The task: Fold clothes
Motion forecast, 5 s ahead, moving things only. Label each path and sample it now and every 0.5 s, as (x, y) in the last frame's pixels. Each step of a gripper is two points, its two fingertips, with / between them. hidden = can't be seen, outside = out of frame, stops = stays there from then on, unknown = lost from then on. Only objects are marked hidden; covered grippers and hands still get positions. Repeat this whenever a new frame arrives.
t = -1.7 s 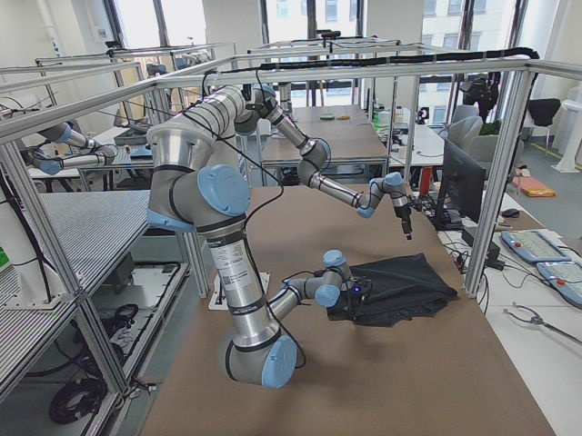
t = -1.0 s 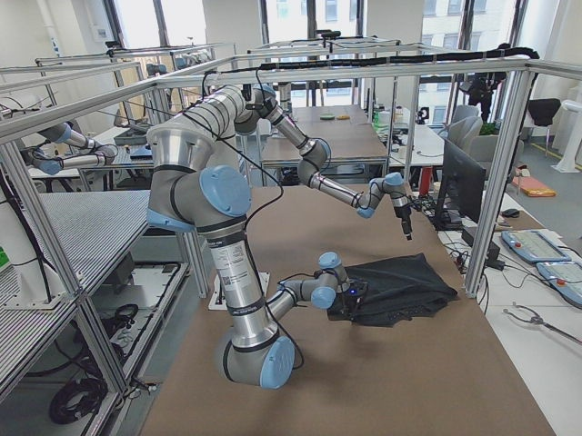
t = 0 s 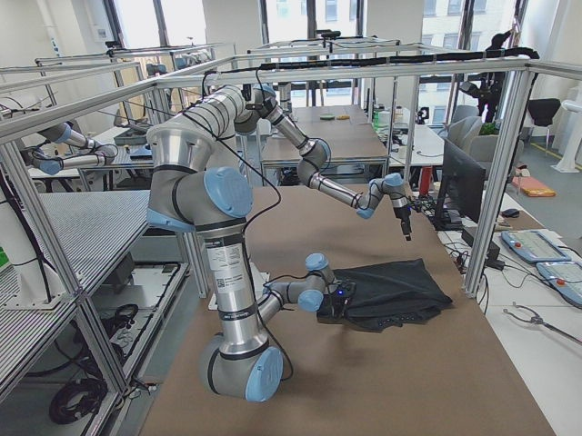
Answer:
black t-shirt: (385, 295) (375, 298) (371, 300) stops
left gripper: (339, 322)/(339, 319) (324, 320)/(324, 318) (319, 317)/(319, 312) (320, 311)/(321, 305) (315, 309)/(316, 303) (310, 307)/(311, 302) stops

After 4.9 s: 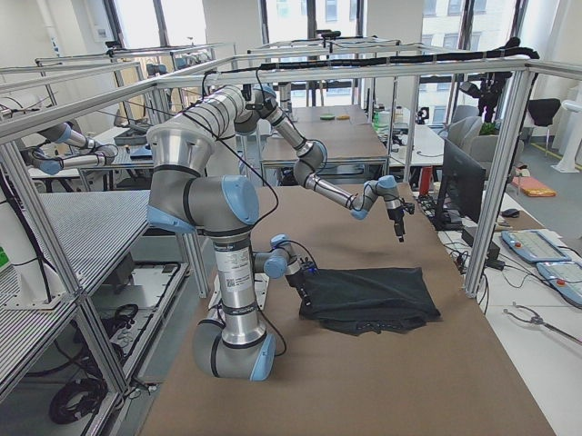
left gripper: (309, 307)/(310, 302) (310, 306)/(310, 302) (310, 305)/(310, 303) (303, 313)/(304, 311) (298, 319)/(299, 316) (306, 314)/(307, 310) (314, 310)/(314, 304) (328, 310)/(329, 305) (343, 311)/(344, 306) (347, 312)/(348, 308) (349, 315)/(350, 310)

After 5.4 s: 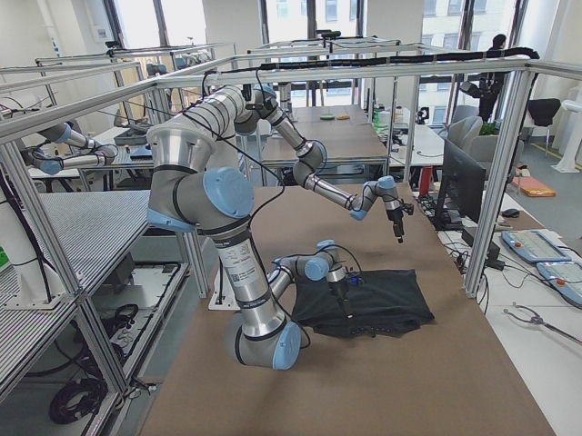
left gripper: (350, 319)/(351, 314) (356, 338)/(357, 333) (364, 340)/(364, 335) (371, 327)/(372, 322) (379, 315)/(380, 310) (388, 315)/(389, 311) (397, 322)/(398, 319) (402, 332)/(403, 329) (399, 328)/(400, 324) (388, 312)/(389, 307) (377, 296)/(378, 290)
right gripper: (399, 243)/(402, 243) (399, 243)/(402, 243) (399, 243)/(402, 243) (399, 243)/(401, 243) (398, 243)/(401, 243) (398, 243)/(401, 243) (398, 243)/(401, 243) (398, 242)/(400, 241) (388, 245)/(391, 244) (370, 253)/(373, 251) (352, 261)/(355, 259)

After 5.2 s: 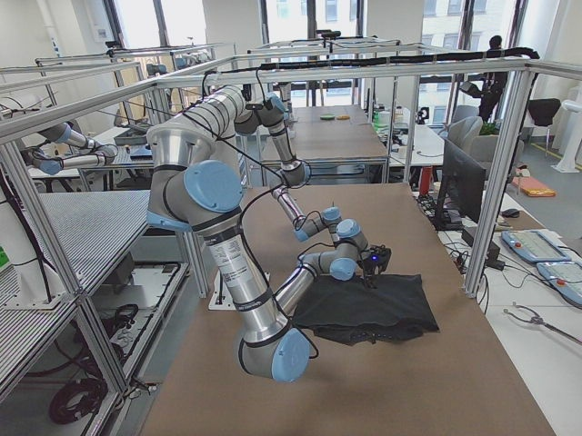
black t-shirt: (366, 309) (366, 309) (364, 305) (363, 302) (360, 297) stops
left gripper: (373, 290)/(374, 284) (372, 292)/(373, 286) (371, 292)/(372, 286) (370, 292)/(371, 287) (368, 295)/(369, 290) (360, 299)/(361, 293) (355, 301)/(356, 295) (355, 300)/(356, 295) (355, 300)/(356, 294) (355, 300)/(356, 294) (347, 304)/(348, 298)
right gripper: (346, 264)/(348, 262) (346, 265)/(348, 262) (348, 264)/(350, 261) (348, 259)/(350, 257) (344, 248)/(347, 245) (330, 245)/(333, 241) (318, 247)/(321, 243) (311, 254)/(314, 250) (303, 260)/(306, 257) (300, 264)/(303, 260) (300, 264)/(303, 261)

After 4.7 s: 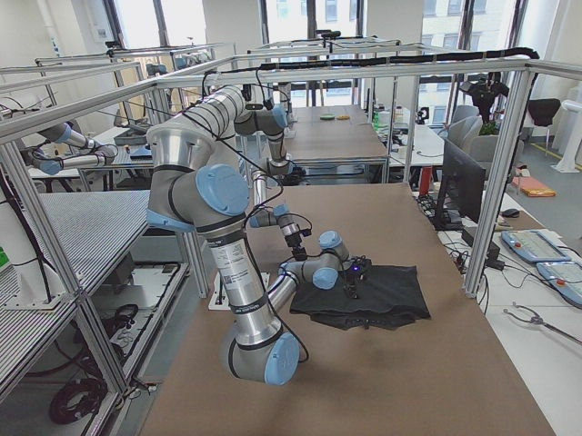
left gripper: (355, 300)/(356, 294) (342, 306)/(343, 301) (330, 313)/(331, 307) (317, 319)/(318, 313) (301, 321)/(302, 315) (302, 320)/(303, 315) (303, 319)/(303, 314) (304, 317)/(304, 314) (304, 313)/(304, 310) (304, 308)/(304, 305) (316, 297)/(317, 295)
right gripper: (300, 264)/(303, 261) (300, 265)/(303, 261) (300, 265)/(303, 261) (300, 265)/(303, 262) (301, 265)/(304, 263) (301, 265)/(303, 264) (301, 265)/(303, 264) (301, 265)/(303, 264) (301, 263)/(302, 262) (301, 260)/(303, 259) (315, 247)/(316, 246)

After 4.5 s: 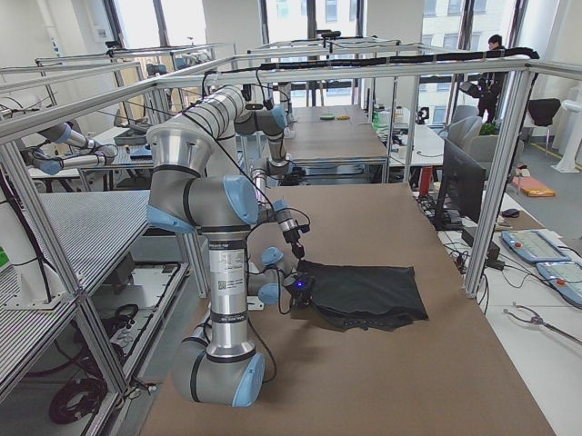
left gripper: (303, 309)/(303, 306) (315, 298)/(316, 295) (328, 288)/(328, 285) (342, 282)/(343, 280) (360, 287)/(361, 284) (374, 291)/(374, 289) (382, 295)/(383, 292) (378, 298)/(380, 294) (371, 299)/(373, 295) (368, 300)/(370, 294) (373, 297)/(375, 291)
right gripper: (300, 261)/(302, 260) (313, 248)/(315, 247) (327, 236)/(329, 235) (343, 230)/(345, 229) (364, 237)/(365, 236) (380, 245)/(382, 244) (392, 254)/(394, 253) (393, 254)/(396, 252) (391, 250)/(395, 247) (390, 248)/(393, 244) (388, 247)/(391, 244)

